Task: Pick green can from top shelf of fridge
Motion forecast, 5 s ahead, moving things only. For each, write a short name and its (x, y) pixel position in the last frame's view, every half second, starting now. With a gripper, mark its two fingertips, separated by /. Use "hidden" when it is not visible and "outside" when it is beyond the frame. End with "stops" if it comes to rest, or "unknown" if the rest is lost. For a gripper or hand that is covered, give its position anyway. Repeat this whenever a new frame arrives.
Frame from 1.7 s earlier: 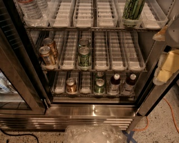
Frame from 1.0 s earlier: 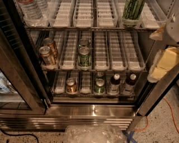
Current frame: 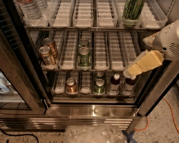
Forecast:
robot gripper with yellow fingers: (125, 75)/(144, 40) (118, 74)/(141, 42) (111, 73)/(138, 44) (102, 77)/(134, 51) (94, 86)/(127, 62) (98, 66)/(136, 49) (101, 59)/(143, 43) (106, 57)/(149, 41) (113, 53)/(161, 37) (107, 49)/(157, 33) (105, 46)/(156, 32)

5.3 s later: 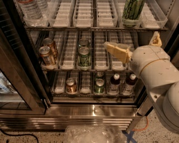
robot gripper with yellow fingers: (105, 44)/(156, 33) (106, 40)/(159, 30) (105, 38)/(161, 26) (104, 36)/(163, 23) (102, 31)/(160, 17) (102, 30)/(159, 17) (101, 28)/(156, 17) (102, 29)/(156, 21) (104, 31)/(158, 26) (108, 31)/(157, 27) (113, 29)/(151, 26)

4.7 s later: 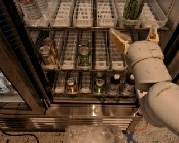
robot gripper with yellow fingers: (111, 30)/(154, 26) (114, 28)/(150, 25) (106, 32)/(159, 27) (110, 30)/(155, 26) (118, 27)/(146, 25) (117, 27)/(147, 25) (119, 26)/(146, 24) (121, 25)/(147, 23) (121, 24)/(149, 22) (120, 22)/(150, 20) (118, 14)/(149, 11)

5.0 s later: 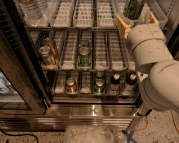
tall green can: (133, 12) (133, 12) (133, 11) (132, 10) (132, 9) (131, 8) (131, 8) (131, 8) (132, 8) (133, 7) (134, 7)
robot gripper with yellow fingers: (118, 14)/(149, 11) (115, 3)/(148, 3) (114, 0)/(146, 0) (113, 0)/(144, 0) (114, 0)/(143, 1) (114, 0)/(142, 1) (117, 0)/(141, 1) (120, 0)/(141, 1) (121, 1)/(142, 2) (122, 2)/(143, 3) (123, 3)/(144, 4)

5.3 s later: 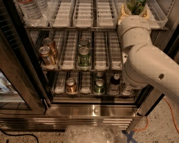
tall green can: (136, 8) (137, 8) (136, 6) (136, 3) (136, 1) (139, 4) (142, 8) (141, 10) (142, 12) (144, 17) (147, 22)
robot gripper with yellow fingers: (124, 4)/(146, 6) (125, 4)/(146, 6) (124, 2)/(147, 3) (124, 0)/(147, 0) (124, 0)/(148, 0) (126, 2)/(151, 1) (126, 6)/(152, 4) (126, 9)/(153, 6) (127, 11)/(154, 8) (129, 18)/(156, 13) (131, 26)/(159, 18)

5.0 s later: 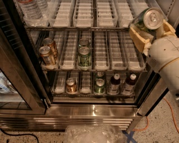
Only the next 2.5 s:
tall green can: (147, 22) (144, 22) (142, 22) (136, 26) (128, 50) (121, 70)
robot gripper with yellow fingers: (131, 26)/(159, 18) (129, 26)/(156, 18) (127, 27)/(153, 18) (122, 32)/(147, 19) (116, 59)/(134, 40) (111, 81)/(124, 58)

